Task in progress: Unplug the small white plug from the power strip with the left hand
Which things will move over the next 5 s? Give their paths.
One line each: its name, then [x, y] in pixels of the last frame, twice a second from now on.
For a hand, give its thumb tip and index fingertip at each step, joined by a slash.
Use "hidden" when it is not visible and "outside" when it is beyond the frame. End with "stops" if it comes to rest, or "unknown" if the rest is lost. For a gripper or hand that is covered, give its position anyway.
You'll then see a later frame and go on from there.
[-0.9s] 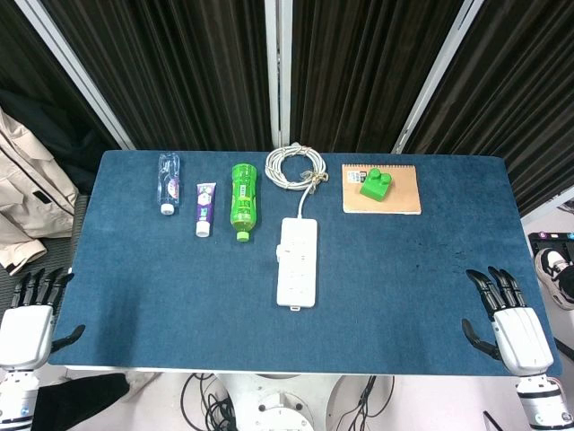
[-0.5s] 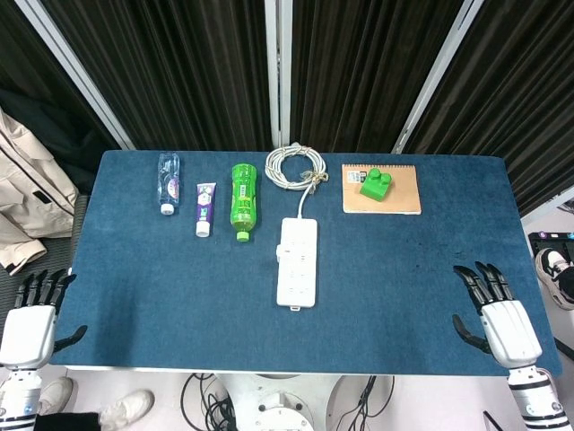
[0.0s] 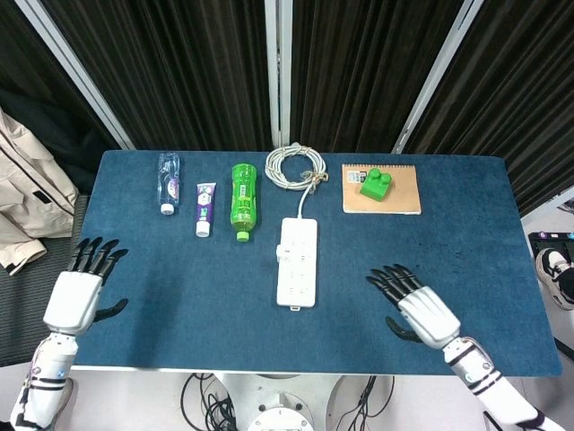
small white plug: [284, 253] [284, 253] [284, 253] [284, 253] [286, 253] [288, 251] [288, 250] [287, 249] [286, 246] [287, 240] [263, 237]
left robot hand: [127, 300]/[127, 251] [207, 270]/[223, 228] [249, 269]/[269, 232] [275, 267]/[295, 237] [285, 263]/[299, 245] [288, 261]/[297, 243] [289, 260]/[295, 242] [288, 259]/[293, 243] [287, 254]/[289, 240] [286, 247]/[279, 238] [262, 243]/[251, 238]
right robot hand: [387, 317]/[367, 277] [317, 319]/[288, 288] [314, 319]/[287, 289] [313, 320]/[287, 290] [314, 319]/[287, 289] [312, 316]/[286, 288] [311, 315]/[286, 288] [311, 315]/[285, 288] [311, 315]/[285, 288] [312, 316]/[286, 288] [316, 315]/[289, 287]

